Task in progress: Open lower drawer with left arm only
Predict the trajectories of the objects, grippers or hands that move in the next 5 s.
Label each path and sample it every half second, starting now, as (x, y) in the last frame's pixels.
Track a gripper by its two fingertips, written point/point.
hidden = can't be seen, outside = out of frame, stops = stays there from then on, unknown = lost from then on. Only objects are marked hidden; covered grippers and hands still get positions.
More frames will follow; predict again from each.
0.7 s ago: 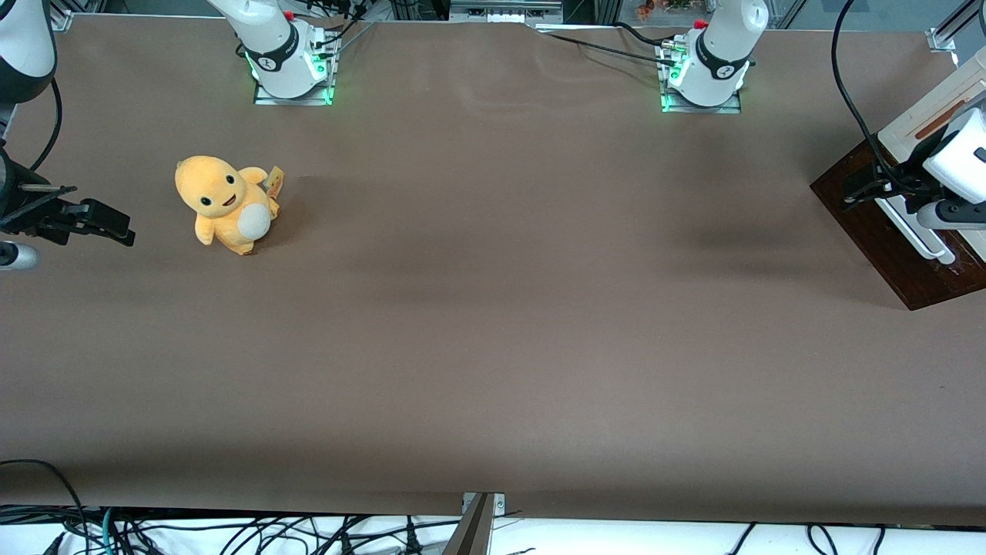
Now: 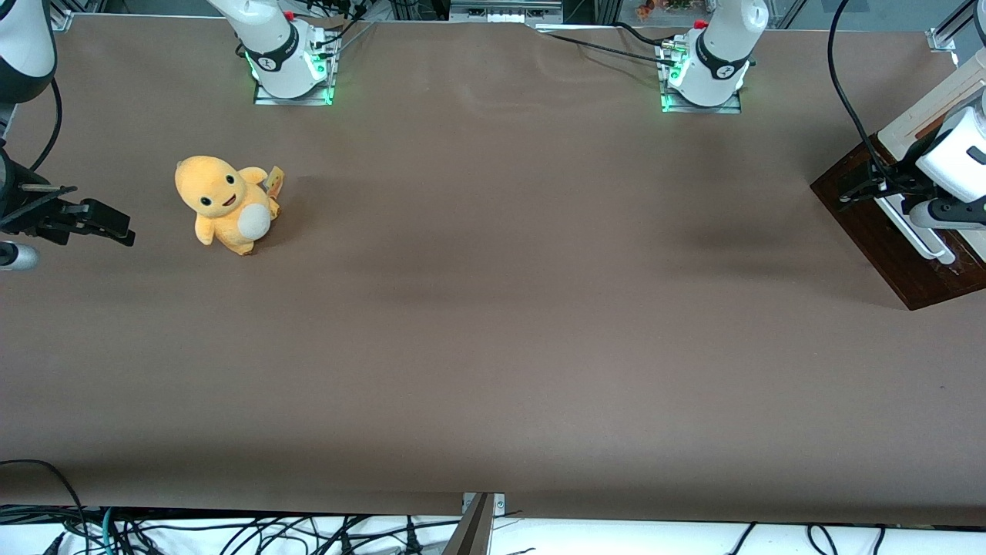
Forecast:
gripper: (838, 205)/(899, 207) (836, 205)/(898, 207) (835, 205)/(897, 207) (835, 205)/(897, 207) (834, 205)/(896, 207) (818, 222)/(873, 217) (868, 238)/(918, 224) (884, 248)/(936, 234) (872, 257)/(927, 242) (879, 249)/(932, 238) (884, 242)/(930, 236)

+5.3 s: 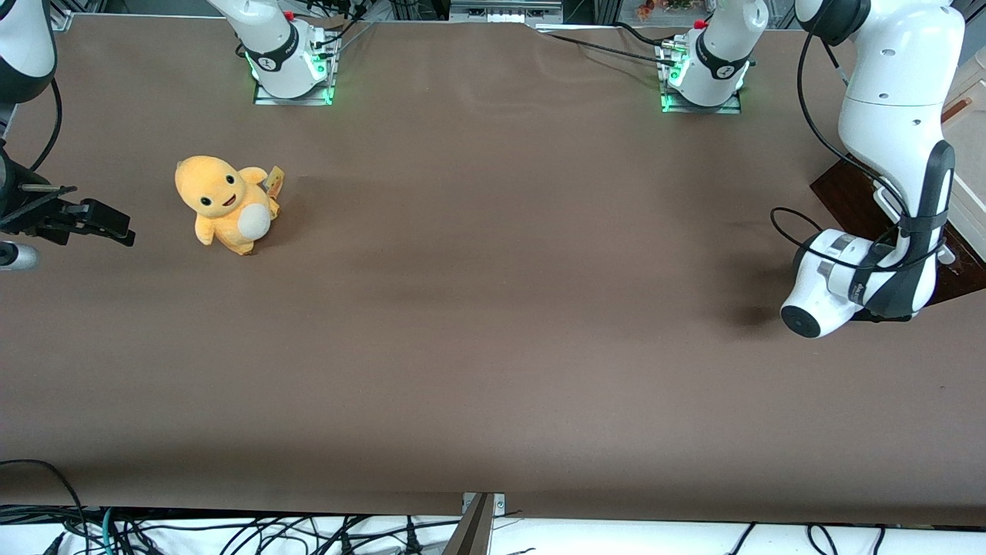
dark wooden lower drawer with white handle: (935, 220) (935, 220) (932, 222) (921, 226) (907, 230) stops
gripper: (892, 240)/(929, 236) (911, 238)/(926, 236) (910, 239)/(923, 238) (897, 246)/(911, 245) (883, 253)/(896, 252) (875, 257)/(890, 255) (839, 266)/(886, 259) (804, 282)/(856, 267) (815, 307)/(860, 284) (844, 282)/(899, 278) (838, 212)/(899, 216)

